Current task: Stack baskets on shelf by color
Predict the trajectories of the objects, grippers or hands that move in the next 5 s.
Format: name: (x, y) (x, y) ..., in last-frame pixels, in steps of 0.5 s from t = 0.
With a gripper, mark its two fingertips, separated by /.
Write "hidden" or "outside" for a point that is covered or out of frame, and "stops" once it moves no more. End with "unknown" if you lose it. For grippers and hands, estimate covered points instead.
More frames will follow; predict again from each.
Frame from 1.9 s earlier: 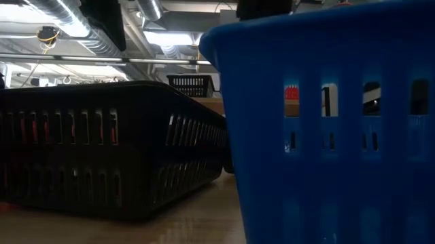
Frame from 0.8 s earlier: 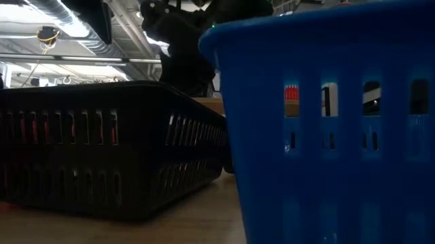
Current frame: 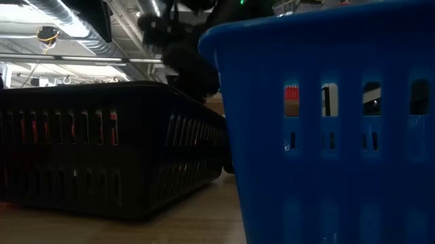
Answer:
red plastic basket: hidden (241, 11) (279, 28) hidden (291, 77) (291, 80) (291, 82) (291, 87) stops
robot's left gripper: (112, 40)/(109, 38) (112, 40)/(109, 38) (116, 40)/(113, 38) (129, 32)/(128, 30) (130, 32)/(129, 30) (132, 30)/(131, 28) (132, 30)/(131, 28) (132, 30)/(131, 28) (43, 18)/(35, 6) outside (158, 139)/(160, 142)
robot's right gripper: (154, 132)/(155, 131) (226, 11)/(226, 11) (299, 19)/(299, 19) (302, 58)/(302, 58) (302, 64)/(302, 64) (301, 71)/(301, 71) (301, 71)/(299, 71) (299, 47)/(298, 48) (313, 26)/(311, 32) (331, 28)/(328, 34) (343, 10)/(338, 18)

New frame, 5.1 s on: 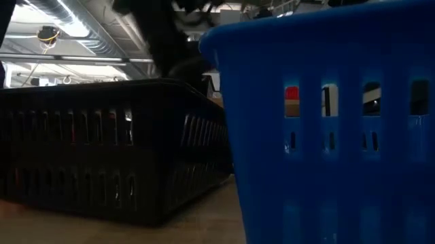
robot's left gripper: (193, 127)/(196, 128) (147, 26)/(145, 24) (102, 17)/(100, 15) (84, 15)/(80, 13) (83, 23)/(78, 21) (93, 45)/(87, 43) (105, 28)/(99, 25) (108, 32)/(104, 28) stops
robot's right gripper: (346, 8)/(340, 16) (293, 31)/(289, 36) (174, 92)/(175, 92) (163, 128)/(165, 127) (180, 149)/(182, 147) (178, 89)/(179, 89) (230, 27)/(230, 27) (241, 57)/(241, 57) (246, 67)/(246, 67) (245, 71)/(245, 71) (244, 69)/(243, 71)

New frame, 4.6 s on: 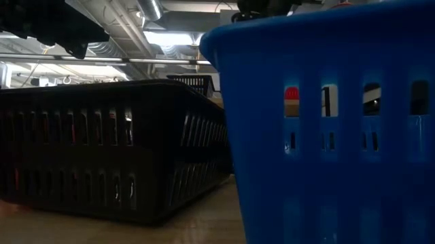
blue plastic basket: (336, 132) (336, 132) (336, 132) (336, 132) (355, 112) (357, 130) (343, 152) (331, 151) stops
robot's right gripper: (245, 71)/(245, 71) (244, 68)/(243, 69) (270, 36)/(267, 47) (291, 2)/(284, 31) (309, 156)/(306, 171) (311, 187)/(309, 185) (267, 128)/(269, 128) (360, 3)/(343, 21) (376, 57)/(353, 62) (366, 132)/(346, 125) (381, 174)/(361, 163)

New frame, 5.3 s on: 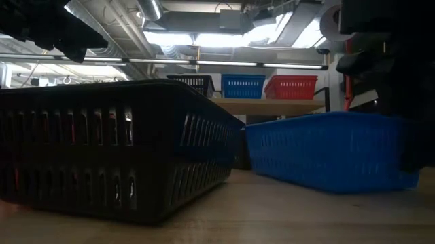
blue plastic basket: (337, 152) (311, 27) (257, 21) (241, 51) (242, 61) (242, 65) (243, 74) (244, 82) stops
robot's left gripper: (106, 41)/(102, 37) (106, 41)/(102, 38) (106, 41)/(102, 38) (105, 51)/(100, 48) (105, 52)/(101, 49) (105, 52)/(101, 49) (105, 52)/(101, 49) (105, 52)/(101, 50) (104, 51)/(99, 47) (121, 36)/(115, 31) (190, 64)/(186, 64)
robot's right gripper: (381, 182)/(365, 172) (332, 34)/(331, 34) (254, 11)/(254, 11) (248, 57)/(248, 57) (245, 61)/(245, 61) (245, 66)/(245, 66) (246, 65)/(245, 66) (238, 39)/(240, 43) (205, 71)/(211, 75) (320, 85)/(320, 83) (374, 81)/(375, 80)

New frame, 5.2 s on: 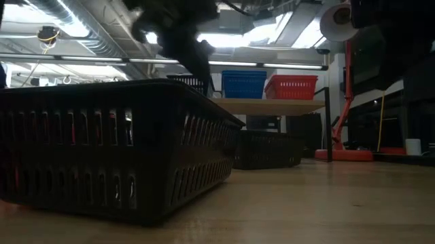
black plastic basket: (262, 149) (256, 148) (249, 147) (243, 146) (225, 118) (207, 90) (192, 69) (191, 74) (191, 80) stops
robot's left gripper: (206, 81)/(202, 80) (214, 121)/(206, 122) (219, 132)/(211, 136) (208, 150)/(205, 152) (198, 54)/(198, 54) (188, 50)/(188, 50) (177, 64)/(177, 64) (180, 71)/(180, 71) (183, 65)/(181, 64) (190, 9)/(186, 1) outside
robot's right gripper: (371, 94)/(372, 96) (370, 117)/(371, 121) (371, 117)/(371, 121) (372, 117)/(371, 120) (372, 117)/(371, 120) (371, 116)/(370, 120) (372, 117)/(371, 120) (372, 117)/(371, 120) (372, 117)/(371, 120) (372, 117)/(371, 120) (381, 119)/(375, 121)

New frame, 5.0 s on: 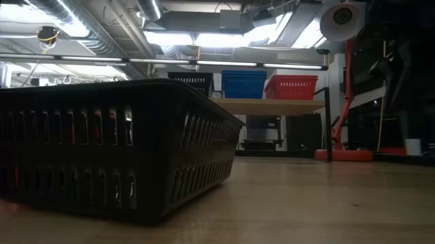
black plastic basket: (112, 150) (112, 150) (120, 150) (128, 148) (164, 121) (189, 20) (193, 45) (192, 60) (192, 69) (192, 73) (192, 75)
robot's left gripper: outside (139, 57)/(115, 26) (125, 87)/(84, 63) (111, 141)/(74, 143) (168, 119)/(167, 119) outside (189, 44)/(189, 44) (192, 46)/(192, 46) (193, 60)/(193, 60) (193, 57)/(193, 57) (186, 35)/(186, 35)
robot's right gripper: (381, 119)/(375, 121) (387, 123)/(380, 124) (387, 123)/(380, 124) (387, 123)/(380, 124) (387, 123)/(380, 124) (386, 122)/(379, 124) (375, 119)/(369, 120) (370, 118)/(366, 119) (366, 116)/(362, 117) stops

